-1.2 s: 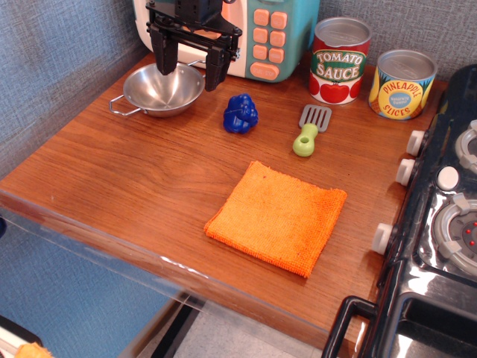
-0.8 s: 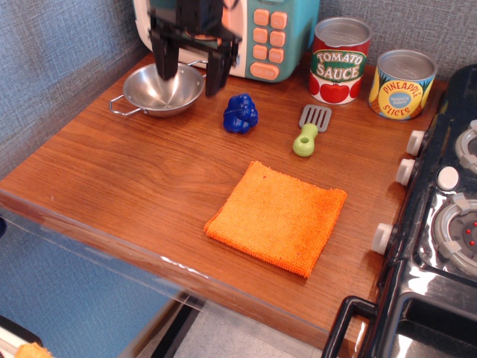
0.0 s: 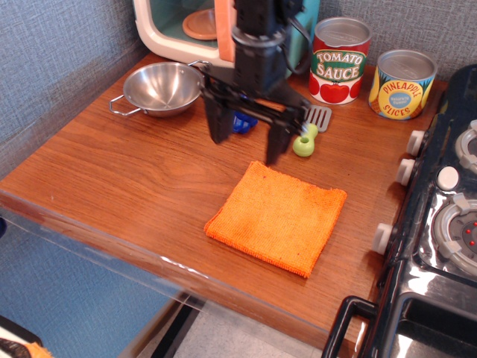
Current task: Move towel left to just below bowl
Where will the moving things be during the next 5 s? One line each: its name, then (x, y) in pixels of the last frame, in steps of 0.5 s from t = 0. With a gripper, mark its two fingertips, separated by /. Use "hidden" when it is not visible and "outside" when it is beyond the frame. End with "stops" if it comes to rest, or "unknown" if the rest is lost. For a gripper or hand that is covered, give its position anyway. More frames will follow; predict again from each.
orange towel: (277, 218) (277, 218) (277, 218) (273, 213) (251, 202) (230, 192) (208, 182) (144, 174) (110, 169) stops
black robot gripper: (219, 142)/(272, 163) (234, 197)/(287, 220) (247, 210)/(297, 237) (245, 210)/(294, 231) (224, 199)/(271, 219) (203, 188)/(249, 208) (183, 177)/(226, 196) (118, 172)/(161, 188) (85, 165)/(127, 178) (85, 150)/(126, 165) (79, 133)/(122, 148)

